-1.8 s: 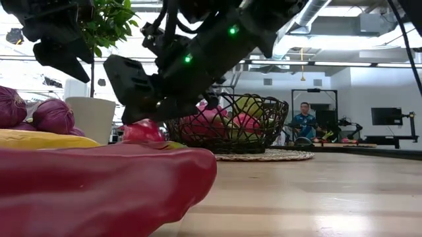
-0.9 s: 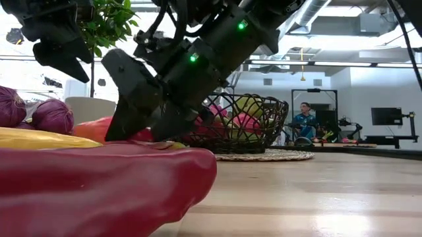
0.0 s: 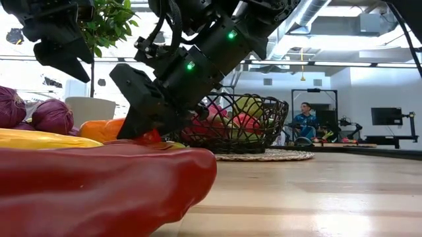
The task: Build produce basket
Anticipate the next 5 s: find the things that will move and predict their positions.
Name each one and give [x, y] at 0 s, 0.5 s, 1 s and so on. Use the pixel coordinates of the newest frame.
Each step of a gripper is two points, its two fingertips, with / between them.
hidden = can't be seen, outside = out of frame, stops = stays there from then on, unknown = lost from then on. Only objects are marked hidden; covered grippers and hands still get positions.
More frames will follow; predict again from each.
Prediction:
red-orange fruit slice: [121, 134] [129, 49] hidden hidden hidden hidden [198, 1] [206, 31] [218, 82] [218, 104] [224, 109]
robot's left gripper: [88, 80]/[91, 64] [88, 80]/[92, 63] [93, 78]/[99, 62] stops
robot's right gripper: [121, 137]/[142, 137] [134, 39]/[152, 54] outside outside outside outside outside [212, 49]/[221, 50] [220, 80]/[226, 82] [223, 100]/[228, 101] [225, 108]/[231, 109]

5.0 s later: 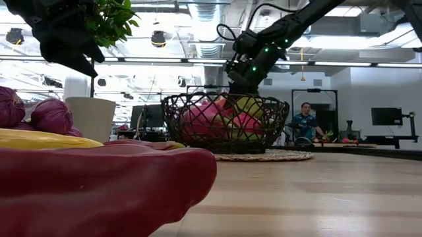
watermelon slice with green rind: hidden hidden hidden hidden hidden hidden hidden [49, 138] [132, 145] [165, 147] [165, 147]
yellow banana: [46, 154] [46, 154] [46, 154] [46, 154] [46, 154] [46, 154] [54, 155] [89, 158] [145, 164] [168, 166] [168, 166]
dark red pepper: [98, 190] [98, 190] [98, 190] [98, 190] [98, 190] [98, 190] [97, 190] [93, 189] [90, 189] stops
robot's left gripper: [96, 76]/[102, 62] [96, 76]/[102, 62] [93, 78]/[97, 63] [93, 78]/[97, 64] [92, 78]/[96, 64] [92, 78]/[96, 64] [92, 79]/[95, 64] [90, 79]/[95, 63] [90, 81]/[92, 67] [71, 95]/[73, 107] [47, 95]/[55, 106]
robot's right gripper: [225, 108]/[231, 109] [224, 102]/[231, 104] [223, 48]/[228, 65] outside outside/[80, 24] outside outside [63, 141]/[94, 141] [188, 47]/[186, 66] outside outside

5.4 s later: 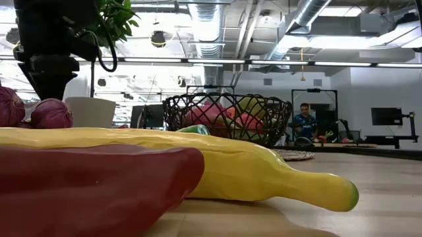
robot's left gripper: [46, 100]/[56, 110] [45, 103]/[57, 111] [32, 123]/[42, 133] [37, 124]/[46, 132] [47, 120]/[56, 124] [95, 78]/[103, 74] outside outside outside outside outside

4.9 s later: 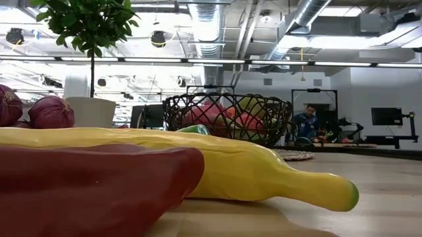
green pear: hidden hidden hidden hidden hidden hidden hidden [191, 48] [192, 82] [191, 104] [185, 106]
robot's right gripper: outside outside outside outside outside outside outside [191, 10]/[206, 13] [187, 90]/[200, 88] [184, 103]/[198, 103] [191, 105]/[205, 105]

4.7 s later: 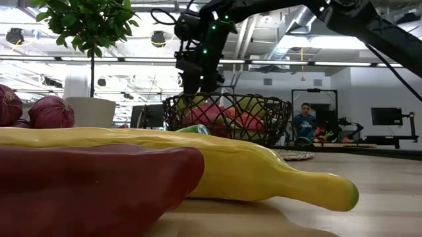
watermelon slice with green rind: [165, 147] [165, 147] [165, 147] [165, 147] [165, 147] [165, 147] [165, 147] [171, 147] [165, 59] hidden hidden
robot's left gripper: outside outside outside outside [127, 12]/outside [182, 102]/[203, 89] [185, 149]/[210, 152] [178, 153]/[186, 154] [180, 67]/[185, 60] outside outside
robot's right gripper: [187, 103]/[201, 104] [198, 99]/[210, 100] [225, 18]/[236, 34] outside outside outside outside outside outside outside outside

